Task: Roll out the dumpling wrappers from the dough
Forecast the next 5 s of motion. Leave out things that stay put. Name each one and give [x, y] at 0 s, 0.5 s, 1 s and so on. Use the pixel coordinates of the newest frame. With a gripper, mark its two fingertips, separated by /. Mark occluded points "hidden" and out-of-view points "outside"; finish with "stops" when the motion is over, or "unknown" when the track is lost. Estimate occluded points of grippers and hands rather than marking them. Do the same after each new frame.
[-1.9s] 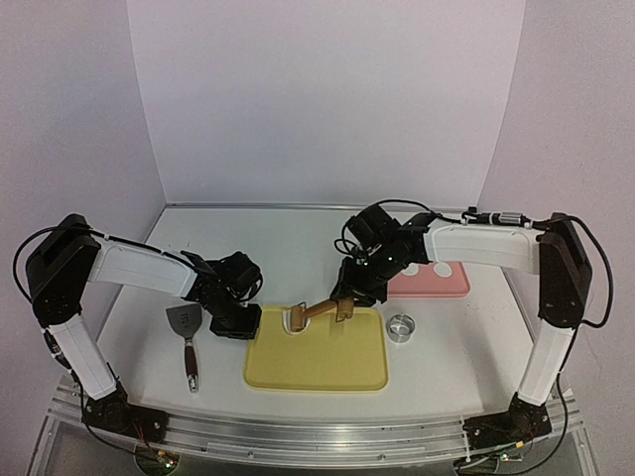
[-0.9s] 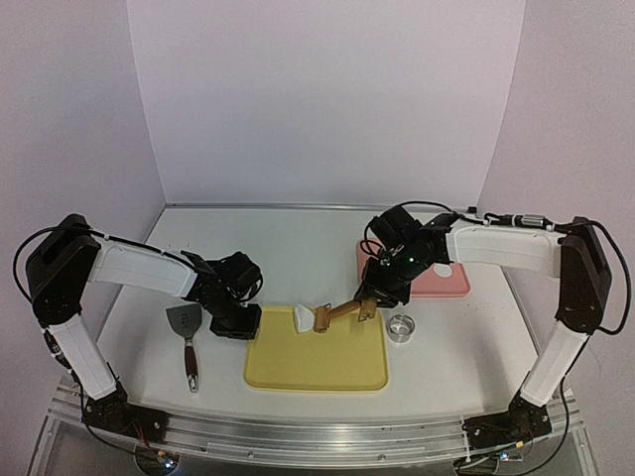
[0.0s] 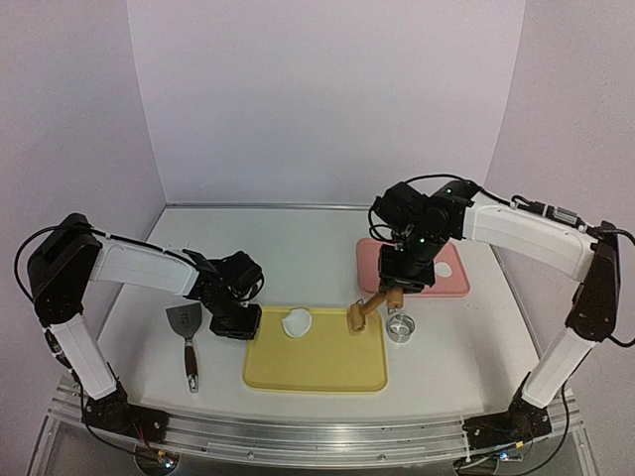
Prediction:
wooden double-ended dough roller: [375, 305] [320, 308] [316, 312] [309, 312] [301, 311] [295, 311] [291, 313] [295, 315] [303, 316] [308, 310] [314, 303]
right gripper: [380, 292]/[390, 298] [325, 294]/[335, 301] [320, 298]/[330, 305] [313, 298]/[323, 305] [307, 297]/[316, 304] [301, 297]/[310, 303] [298, 299]/[307, 306] [301, 299]/[310, 307] [308, 299]/[317, 307] [314, 295]/[323, 303] [321, 289]/[329, 297]

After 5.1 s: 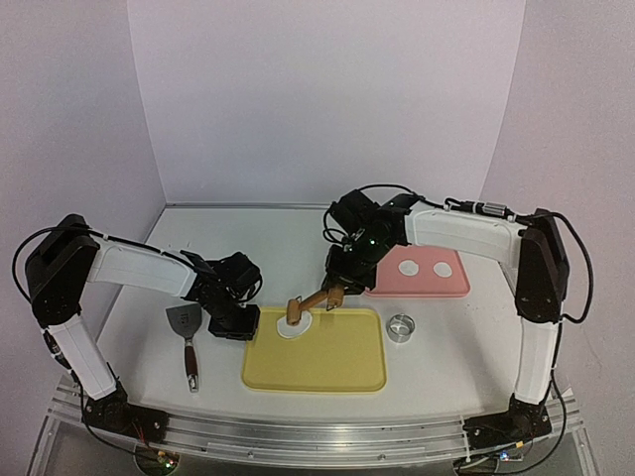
wooden double-ended dough roller: [315, 301] [321, 305] [327, 308] [334, 310] [348, 313] [371, 316] [359, 317] [333, 318] [324, 317] [315, 316] [310, 315]
right gripper: [322, 289]/[330, 297] [329, 293]/[337, 301] [336, 297]/[343, 305] [343, 299]/[351, 307] [358, 301]/[365, 310] [378, 302]/[386, 310] [364, 300]/[375, 307] [337, 302]/[347, 309] [328, 301]/[338, 308] [320, 300]/[330, 307] [315, 299]/[325, 306]

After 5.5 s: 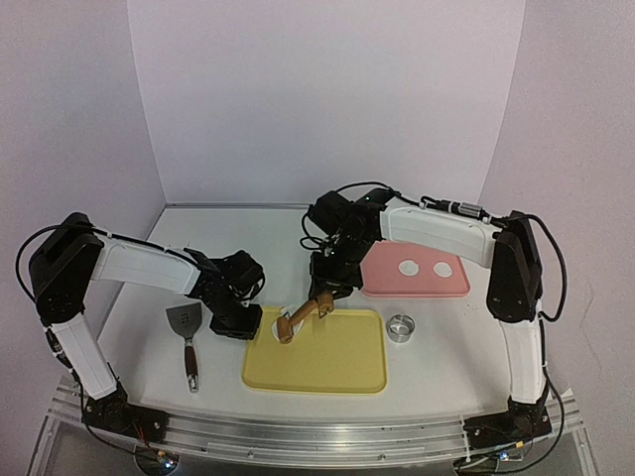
wooden double-ended dough roller: [305, 314] [299, 314] [294, 314] [289, 315] [286, 317] [292, 324] [302, 326] [312, 318] [301, 310] [296, 314] [295, 316]
right gripper: [310, 297]/[319, 304] [304, 297]/[314, 303] [299, 297]/[309, 303] [293, 297]/[303, 304] [290, 299]/[300, 307] [296, 307]/[306, 314] [306, 309]/[316, 316] [316, 300]/[327, 307] [305, 293]/[315, 300] [299, 298]/[309, 305] [300, 300]/[309, 308]

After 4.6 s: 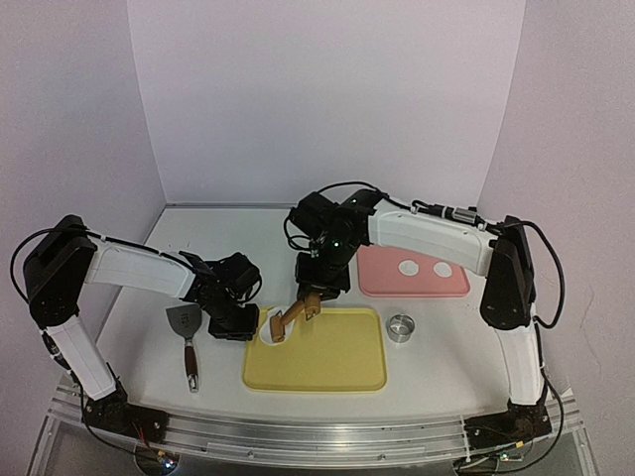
wooden double-ended dough roller: [295, 314] [296, 316] [303, 319] [318, 320] [340, 319] [324, 314] [308, 310] [301, 305] [301, 307] [298, 308] [292, 307]
right gripper: [298, 298]/[308, 305] [302, 301]/[311, 309] [309, 305]/[318, 313] [325, 306]/[334, 314] [345, 304]/[355, 311] [328, 299]/[338, 306] [312, 293]/[322, 300] [305, 289]/[315, 296] [305, 292]/[315, 298] [303, 292]/[313, 299] [298, 290]/[307, 298]

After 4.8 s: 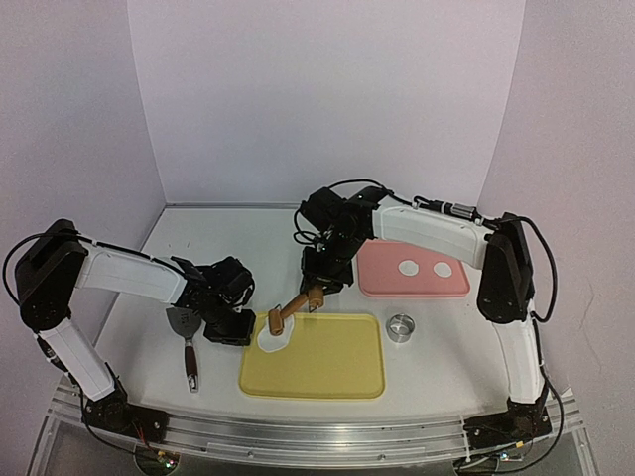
wooden double-ended dough roller: [296, 307] [288, 306] [280, 309] [285, 311] [292, 312] [301, 313] [310, 314] [317, 316] [327, 317] [342, 318] [355, 314]
right gripper: [301, 291]/[311, 298] [294, 290]/[303, 298] [286, 293]/[294, 301] [292, 295]/[301, 303] [299, 297]/[308, 305] [309, 298]/[318, 306] [319, 300]/[327, 308] [326, 302]/[335, 310] [336, 303]/[345, 311] [350, 304]/[360, 312] [360, 298]/[370, 305]

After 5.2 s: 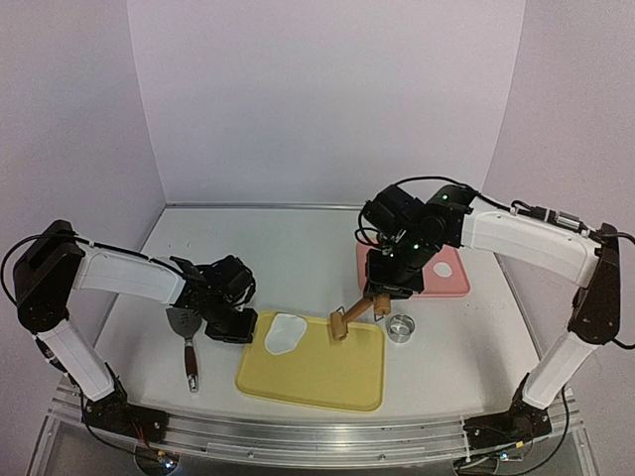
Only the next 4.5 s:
wooden double-ended dough roller: [360, 312] [331, 317] [316, 320] [309, 322] [301, 323] [297, 321] [297, 322] [303, 324] [313, 324] [321, 323]
right gripper: [364, 296]/[375, 302] [335, 300]/[346, 308] [322, 304]/[332, 312] [314, 307]/[324, 315] [307, 307]/[317, 315] [304, 305]/[312, 313] [305, 308]/[314, 316] [311, 310]/[320, 318] [322, 310]/[331, 319] [332, 309]/[340, 318]

